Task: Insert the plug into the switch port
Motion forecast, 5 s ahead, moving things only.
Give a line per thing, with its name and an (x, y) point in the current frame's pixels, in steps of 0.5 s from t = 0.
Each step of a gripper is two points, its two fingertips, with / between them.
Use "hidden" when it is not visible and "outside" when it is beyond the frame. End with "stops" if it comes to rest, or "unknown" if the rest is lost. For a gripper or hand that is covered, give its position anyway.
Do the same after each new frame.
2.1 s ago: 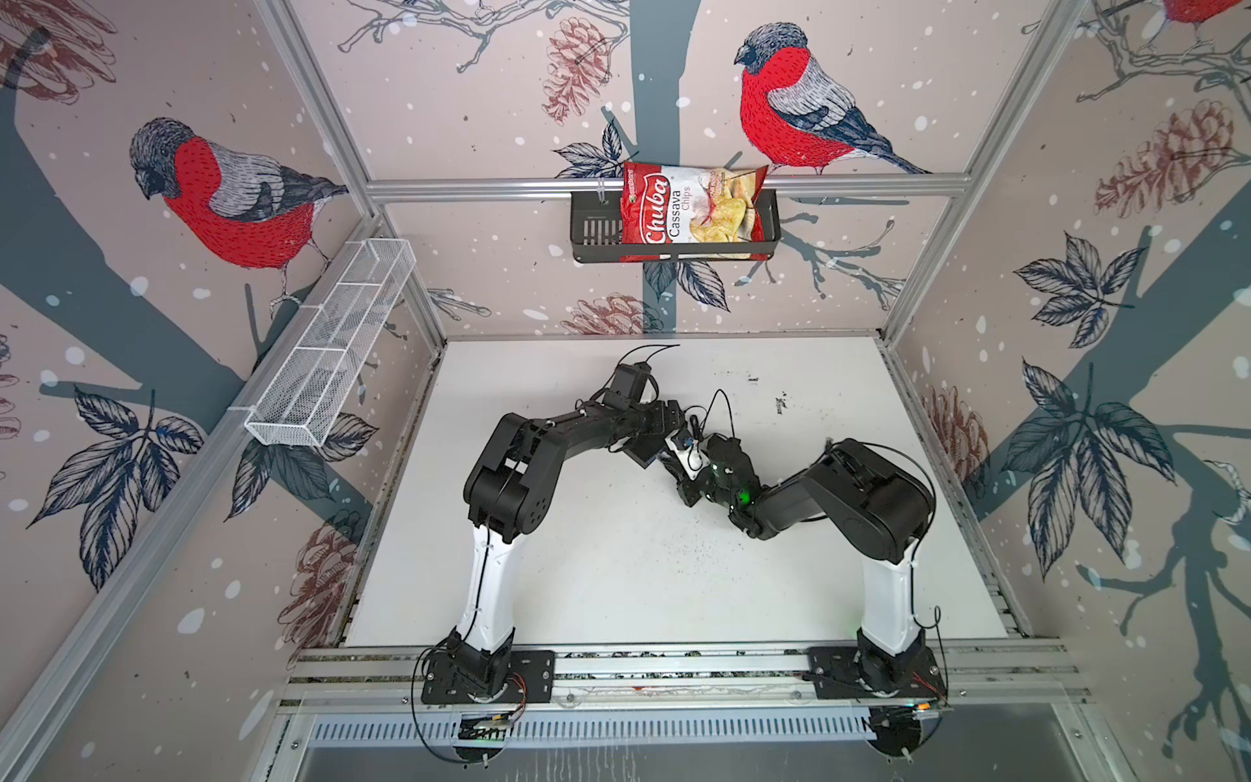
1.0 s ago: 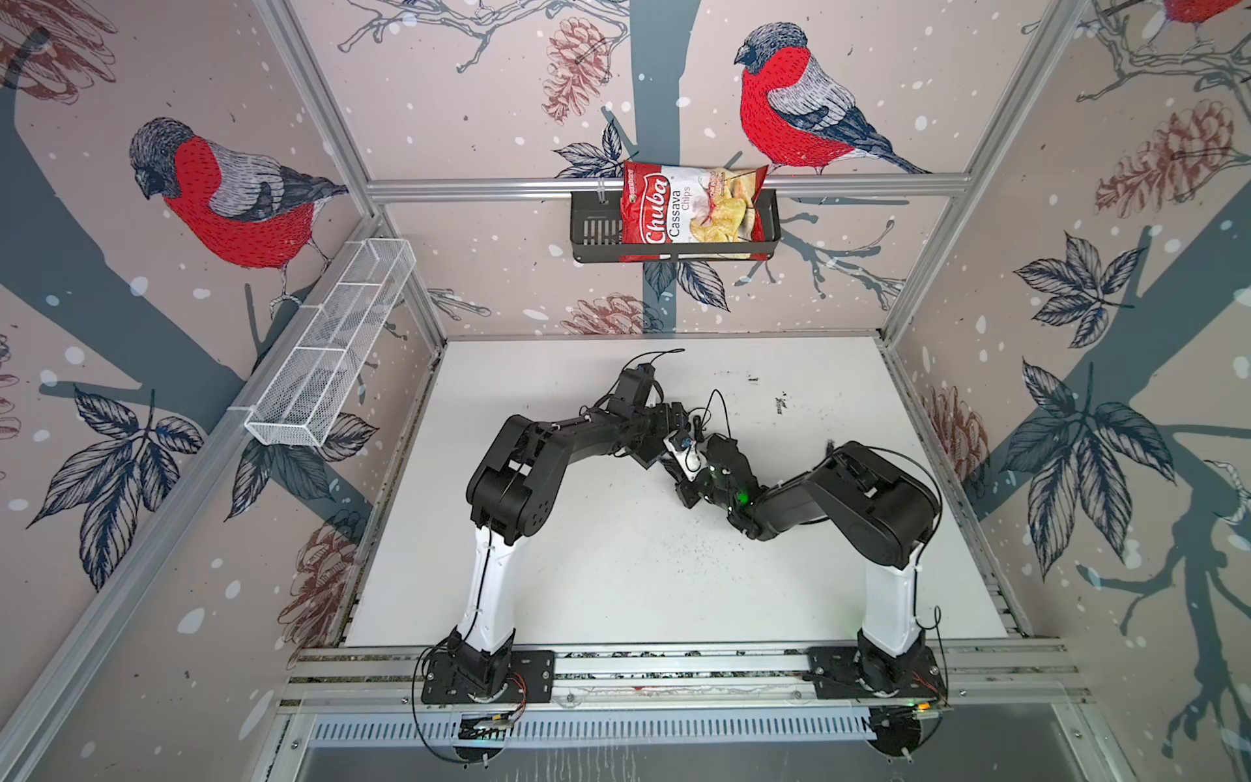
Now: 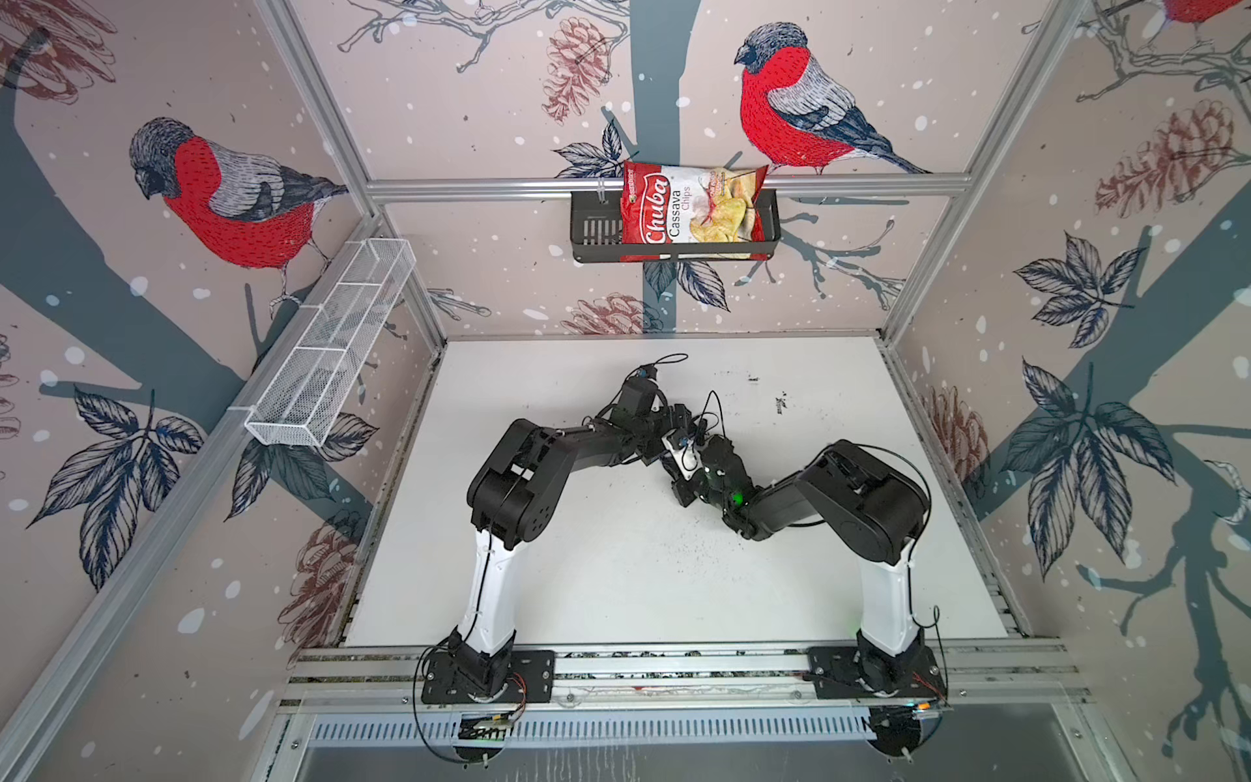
black cable with plug: (778, 516) (780, 522) (784, 524) (784, 524) (784, 524) (784, 526) (788, 531) stops
robot's left gripper: (658, 419)/(692, 418) (666, 419)/(698, 418) (654, 410)/(688, 405) (658, 404)/(665, 404) (666, 418)/(667, 418) (673, 418)/(674, 418) (675, 425)/(676, 425) (680, 429)/(681, 429) (668, 428)/(683, 429) (669, 433)/(670, 433) (666, 439)/(667, 439)
robot's right gripper: (664, 464)/(668, 461) (668, 464)/(671, 461) (676, 466)/(680, 463) (677, 466)/(680, 463) (676, 465)/(679, 462) (675, 464)/(679, 461) (684, 468)/(687, 465) (684, 469)/(688, 466) (687, 476)/(691, 473) stops

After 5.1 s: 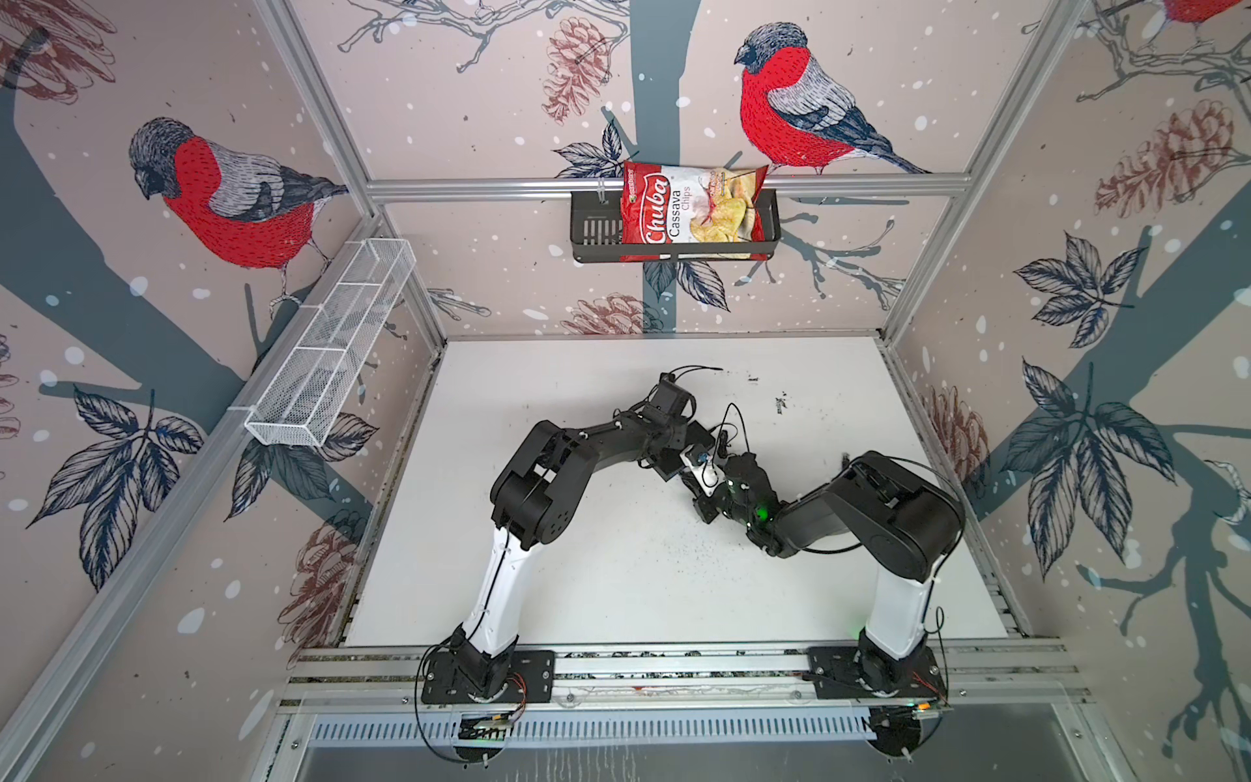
robot's left gripper: (669, 437)/(670, 437) (684, 433)/(685, 433) (681, 430)/(682, 430) (674, 443)/(675, 443) (676, 445)/(677, 445) (694, 441)/(696, 441) (686, 443)/(700, 446) (664, 462)/(701, 462) (665, 464)/(700, 455) (678, 458)/(697, 448) (686, 451)/(694, 447)

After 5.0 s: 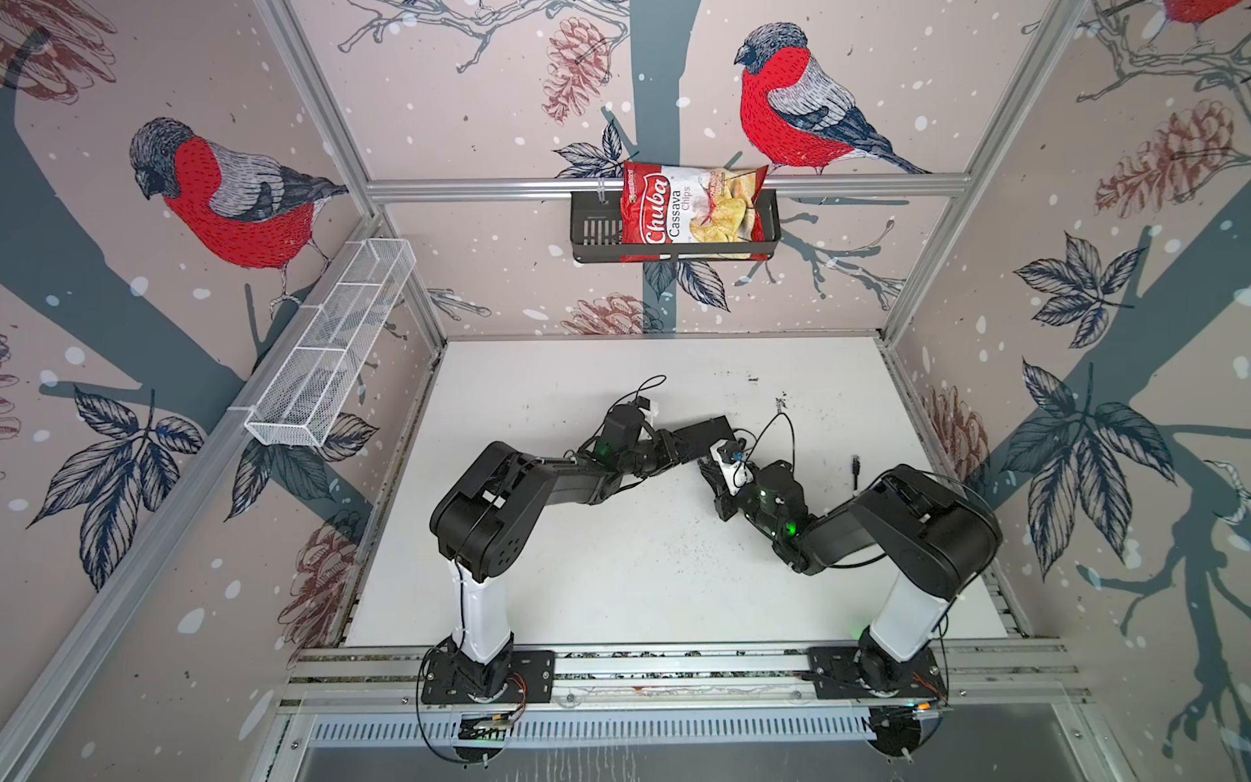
robot's left gripper: (687, 451)/(694, 447) (687, 449)/(694, 444) (690, 448)/(696, 442) (691, 451)/(699, 447) (686, 460)/(694, 455) (673, 484)/(696, 467) (649, 469)/(683, 456) (597, 456)/(637, 444) (558, 438)/(600, 423) (498, 445)/(543, 429) (485, 450)/(531, 442)
robot's right gripper: (702, 471)/(706, 468) (700, 467)/(704, 464) (704, 461)/(708, 459) (702, 462)/(706, 459) (699, 471)/(703, 468) (691, 457)/(695, 454) (689, 456)/(692, 454) (672, 465)/(701, 447) (685, 434)/(722, 414) (784, 418)/(830, 414) (817, 429)/(863, 432)

